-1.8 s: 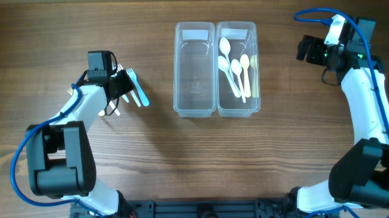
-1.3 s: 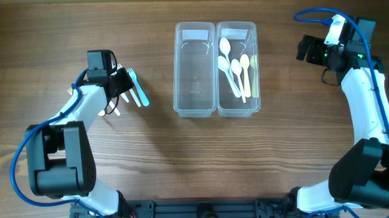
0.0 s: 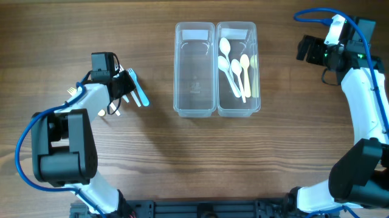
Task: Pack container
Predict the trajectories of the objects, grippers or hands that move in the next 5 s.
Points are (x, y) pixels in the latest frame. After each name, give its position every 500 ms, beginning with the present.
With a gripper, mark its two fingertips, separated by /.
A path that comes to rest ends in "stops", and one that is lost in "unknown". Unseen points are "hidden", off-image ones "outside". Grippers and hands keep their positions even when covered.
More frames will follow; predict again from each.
white plastic fork: (129, 85) (128, 85) (120, 72) (142, 77) (163, 82) (184, 87) stops
robot's left gripper: (123, 85)/(130, 82) (127, 83)/(127, 83) (119, 69)/(119, 69) (187, 66)/(187, 66) (184, 72)/(199, 74) (181, 55)/(195, 56) (132, 67)/(145, 62) (128, 84)/(140, 78) (136, 78)/(136, 78) (130, 76)/(140, 71) (129, 68)/(141, 61)

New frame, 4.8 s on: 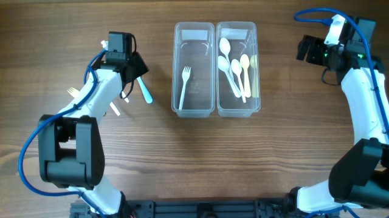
blue plastic fork: (142, 85) (142, 85) (142, 85) (142, 85) (143, 85) (144, 83) (152, 80) (172, 74) (188, 68) (193, 63) (197, 60)
robot's left gripper: (129, 70)/(141, 63) (129, 68)/(141, 61) (132, 76)/(145, 69) (132, 74)/(145, 67) (134, 74)/(144, 69) (139, 72)/(140, 72) (138, 74)/(138, 74) (167, 42)/(168, 42) (186, 52)/(188, 53) (180, 52)/(196, 53) (121, 67)/(140, 61)

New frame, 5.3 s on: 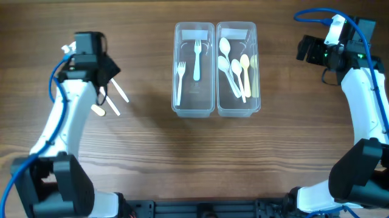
white plastic fork: (105, 96) (105, 96) (105, 96) (105, 96) (106, 95) (108, 94) (118, 70) (167, 64) (189, 73) (191, 83) (191, 85)
robot's left gripper: (95, 77)/(109, 66) (97, 89)/(110, 77) (92, 95)/(104, 84) (94, 91)/(105, 79) (99, 87)/(103, 83) (100, 86)/(103, 83) (103, 53)/(107, 50) (167, 52)/(173, 50) (184, 60)/(195, 58) (179, 54)/(194, 51) (108, 64)/(123, 54)

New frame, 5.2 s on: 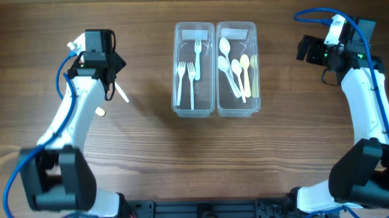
white plastic fork: (114, 82) (114, 82) (114, 82) (116, 81) (163, 27) stops
robot's left gripper: (98, 71)/(112, 59) (105, 83)/(118, 71) (111, 78)/(116, 74) (113, 77)/(113, 77) (103, 62)/(103, 62) (90, 86)/(104, 72) (72, 102)/(83, 84) (79, 105)/(90, 88) (82, 108)/(92, 92) (77, 100)/(78, 100) (85, 95)/(85, 95)

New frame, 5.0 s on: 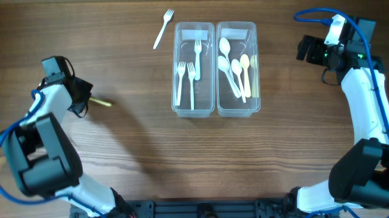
yellow plastic fork: (89, 98) (126, 58) (181, 62) (187, 67) (187, 78) (187, 83) stops
robot's left gripper: (85, 95)/(85, 95) (123, 52)/(124, 52) (179, 55)/(179, 55) (186, 61)/(187, 61) (184, 61)/(201, 62) (170, 54)/(192, 55) (159, 58)/(187, 60) (159, 58)/(188, 60) (169, 59)/(175, 59) (146, 25)/(146, 25) (156, 6)/(156, 6)

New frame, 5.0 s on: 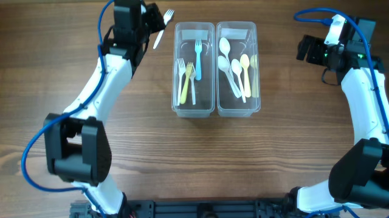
robot's left gripper: (156, 6)/(156, 6) outside outside (161, 7)/(161, 7) (164, 23)/(164, 23) (165, 20)/(165, 20) (167, 20)/(167, 20) (169, 28)/(169, 28) (169, 28)/(169, 28) (163, 29)/(163, 29) (160, 30)/(160, 30)

